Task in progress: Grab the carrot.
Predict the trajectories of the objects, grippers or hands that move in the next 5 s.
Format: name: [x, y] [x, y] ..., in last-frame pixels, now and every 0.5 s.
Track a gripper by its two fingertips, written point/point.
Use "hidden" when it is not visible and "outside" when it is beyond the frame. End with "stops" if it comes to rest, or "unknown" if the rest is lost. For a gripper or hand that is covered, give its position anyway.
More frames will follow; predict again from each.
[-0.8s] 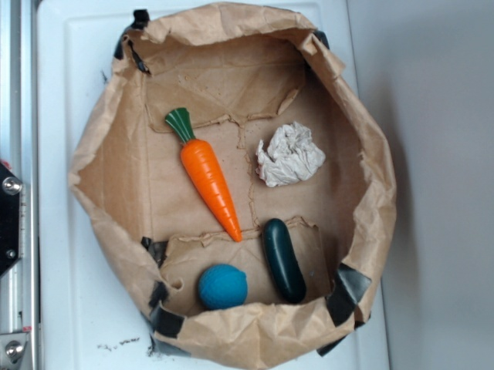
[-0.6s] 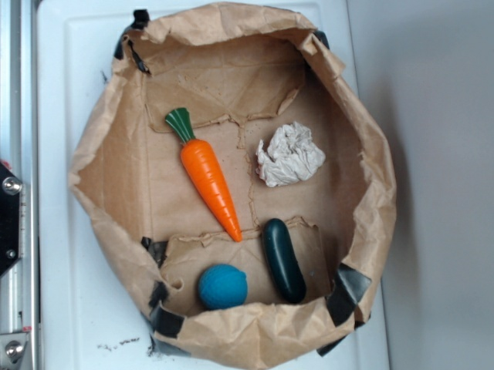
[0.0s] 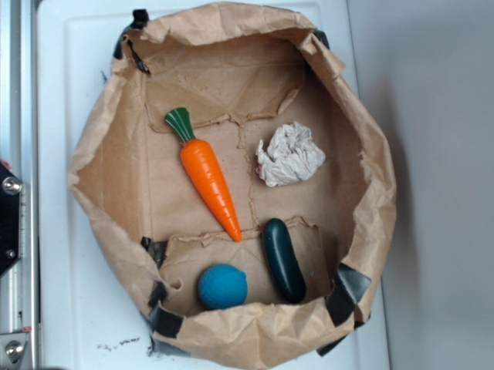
black robot gripper: outside outside outside [131, 185]/[225, 127] [153, 177]/[242, 126] [154, 177]/[242, 126] [171, 180]/[256, 130] [176, 180]/[255, 133] [180, 183]/[249, 140] [182, 186]/[239, 146] [188, 183]/[214, 156]

